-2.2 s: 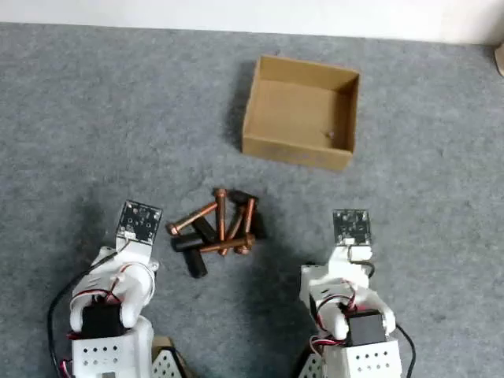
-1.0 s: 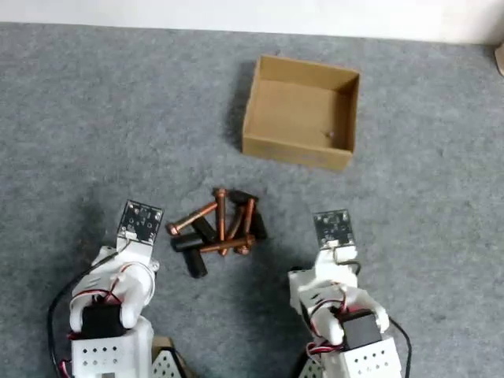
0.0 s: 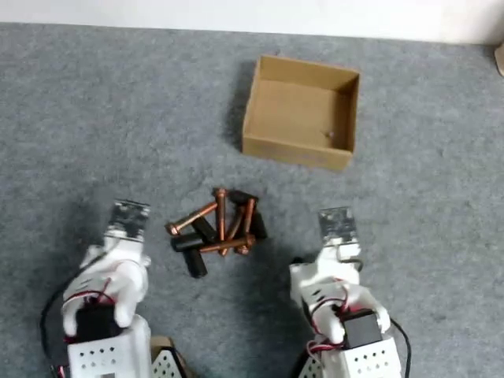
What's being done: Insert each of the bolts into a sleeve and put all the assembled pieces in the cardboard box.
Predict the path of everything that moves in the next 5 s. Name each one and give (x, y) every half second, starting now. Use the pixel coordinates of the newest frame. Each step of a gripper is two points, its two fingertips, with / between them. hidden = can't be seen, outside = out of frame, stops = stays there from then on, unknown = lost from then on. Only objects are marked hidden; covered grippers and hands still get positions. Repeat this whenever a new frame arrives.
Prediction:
left gripper: (118, 240)/(124, 242) (103, 203)/(109, 206) (145, 217)/(150, 221) (179, 226)/(184, 230) (184, 212)/(192, 213) (170, 209)/(177, 207) (145, 211)/(151, 205) (145, 214)/(150, 207) (150, 218)/(155, 210) (152, 210)/(156, 198) (168, 219)/(170, 206)
right gripper: (297, 260)/(303, 259) (338, 246)/(344, 247) stops

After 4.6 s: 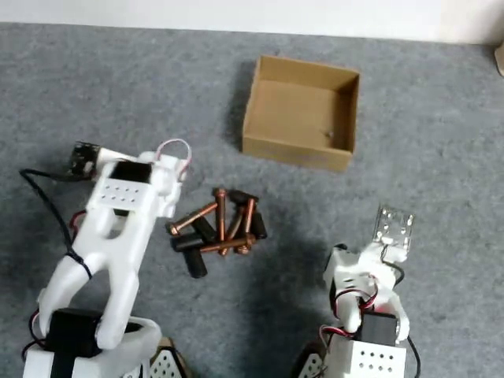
left gripper: (152, 210)/(157, 198) (172, 222)/(173, 207) (183, 230)/(182, 213) (183, 236)/(180, 218) (183, 243)/(178, 223) (182, 244)/(178, 223) (182, 236)/(179, 214) (183, 230)/(180, 208) stops

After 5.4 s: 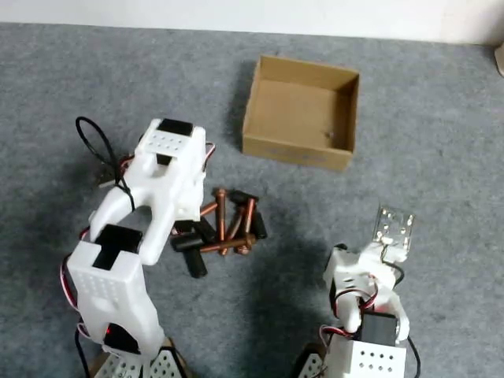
copper bolt: (192, 218) (192, 218) (194, 223) (185, 224) (159, 209) (137, 207) (114, 180) hidden hidden hidden hidden
black sleeve: (205, 230) (205, 230) (208, 238) (210, 249) (208, 250) (208, 250) (208, 250) (208, 250) (208, 250) (208, 250) hidden
left gripper: (184, 229)/(180, 208) (182, 229)/(179, 210) (180, 233)/(178, 220) (170, 227)/(170, 219) (144, 211)/(147, 202) (127, 201)/(134, 196) (109, 166)/(118, 165) (111, 182)/(121, 183) (120, 213)/(129, 214) (123, 220)/(132, 220) (117, 220)/(126, 219)
right gripper: (338, 246)/(344, 247) (338, 246)/(344, 247) (338, 246)/(344, 247) (338, 246)/(344, 247) (338, 246)/(344, 247) (338, 246)/(344, 247) (339, 243)/(345, 245) (325, 235)/(341, 235) (307, 224)/(335, 224) (235, 266)/(252, 248) (208, 266)/(226, 248)

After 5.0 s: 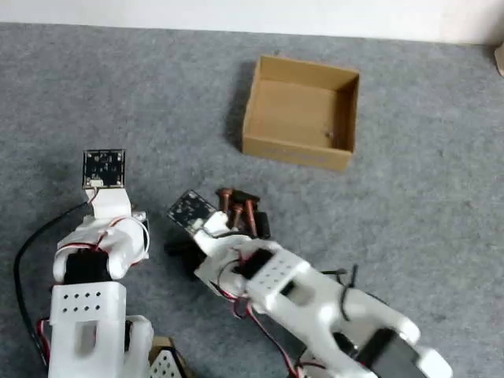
copper bolt: hidden hidden hidden hidden (129, 205) (133, 187) (137, 195) (138, 206) (128, 205) (118, 206) (117, 206)
copper bolt: (224, 214) (220, 214) (218, 214) (210, 216) (209, 217) (206, 217) (204, 217) (204, 217) (204, 217) hidden hidden
left gripper: (117, 220)/(126, 219) (117, 220)/(126, 219) (117, 220)/(126, 220) (118, 217)/(127, 216) (123, 200)/(132, 199) (125, 182)/(136, 179) (129, 190)/(139, 187) (130, 202)/(141, 198) (120, 201)/(130, 196) (109, 203)/(119, 198) (108, 203)/(118, 197)
right gripper: (208, 266)/(226, 248) (204, 261)/(221, 245) (203, 256)/(218, 243) (209, 246)/(221, 235) (220, 229)/(232, 219) (236, 229)/(246, 219) (230, 226)/(240, 216) (220, 221)/(231, 211) (217, 224)/(227, 215) (211, 230)/(221, 220) (210, 221)/(221, 210)

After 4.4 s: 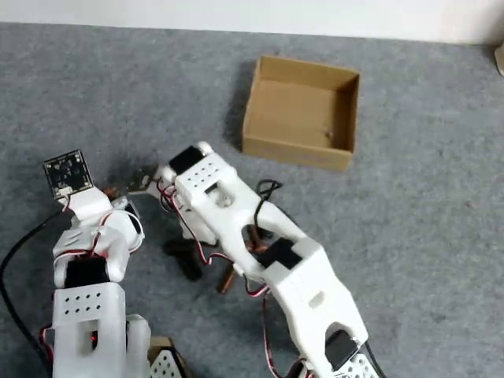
copper bolt: (118, 206) (117, 206) (116, 206) (124, 204) (168, 180) (209, 159) (232, 164) (255, 169) (262, 173) (255, 172) (254, 176)
left gripper: (109, 203)/(120, 198) (108, 203)/(119, 197) (107, 202)/(117, 197) (117, 200)/(127, 195) (161, 175)/(171, 173) (205, 154)/(217, 155) (228, 159)/(241, 160) (252, 163)/(264, 164) (259, 167)/(271, 168) (251, 166)/(264, 167) (250, 169)/(262, 170)
right gripper: (211, 232)/(221, 222) (210, 222)/(221, 212) (209, 213)/(220, 202) (232, 206)/(243, 196) (261, 218)/(274, 211) (268, 218)/(282, 212) (266, 220)/(280, 213) (264, 222)/(277, 215) (263, 221)/(276, 214) stops

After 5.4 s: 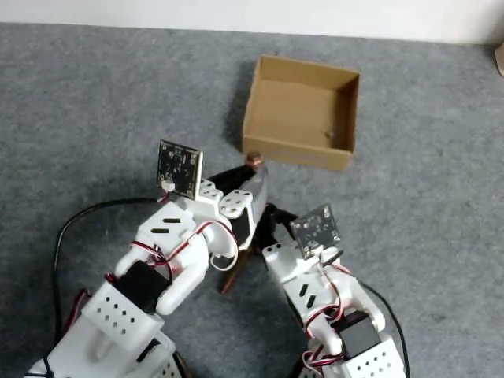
copper bolt: (254, 176) (260, 176) (261, 178) (262, 184) (264, 199) (265, 207) (267, 211) (269, 215) (269, 218) (272, 215) (292, 206)
black sleeve: (270, 217) (270, 217) (270, 217) (270, 218) (268, 221) (267, 223) (268, 224) (269, 224) (269, 225) (272, 220) (292, 213)
left gripper: (250, 169)/(262, 170) (256, 171)/(268, 172) (257, 171)/(269, 172) (258, 178)/(270, 180) (259, 194)/(271, 198) (259, 202)/(271, 206) (246, 199)/(275, 213) (232, 192)/(274, 212) (222, 183)/(268, 205) (187, 167)/(235, 187) (144, 164)/(193, 168)
right gripper: (264, 217)/(277, 212) (264, 217)/(277, 212) (264, 217)/(277, 212) (263, 219)/(277, 213) (263, 222)/(276, 216) (262, 223)/(275, 217) (262, 223)/(276, 217) (263, 223)/(276, 216) (262, 223)/(276, 216) (265, 219)/(280, 213) (286, 212)/(300, 207)

